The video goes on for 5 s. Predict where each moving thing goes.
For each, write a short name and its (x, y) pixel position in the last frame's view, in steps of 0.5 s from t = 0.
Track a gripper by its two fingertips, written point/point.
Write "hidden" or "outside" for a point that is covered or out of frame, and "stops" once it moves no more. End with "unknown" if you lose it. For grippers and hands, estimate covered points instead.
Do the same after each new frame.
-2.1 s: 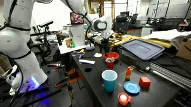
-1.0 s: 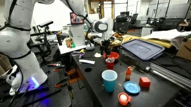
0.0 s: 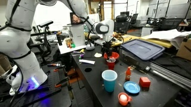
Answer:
red plastic cup: (111, 64) (111, 64) (111, 64) (111, 64) (112, 64) (113, 65) (120, 63) (126, 61) (131, 59) (135, 65) (135, 67)
gripper: (108, 60)/(103, 57) (109, 59)/(104, 56) (110, 61)/(105, 59) (110, 61)/(108, 60) (110, 61)/(110, 61) (112, 62)/(111, 62) (117, 61)/(117, 61) (125, 56)/(125, 56) (129, 56)/(128, 56) (132, 63)/(131, 63) (133, 66)/(133, 65)

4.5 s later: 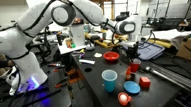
red plastic cup: (135, 65) (135, 67) (136, 68) stops
gripper: (132, 62)/(131, 62) (133, 66)/(133, 65) (135, 66)/(132, 65) (139, 65)/(131, 62) (140, 57)/(131, 54) (130, 45)/(122, 43) (121, 41)/(115, 37) (115, 40)/(110, 36) (109, 37)/(105, 34) (101, 35)/(98, 33) (96, 33)/(93, 31)

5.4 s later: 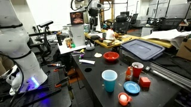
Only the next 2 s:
gripper: (95, 31)/(91, 29) (94, 27)/(91, 26) (94, 23)/(91, 23) (94, 19)/(90, 19) (92, 14)/(87, 14)

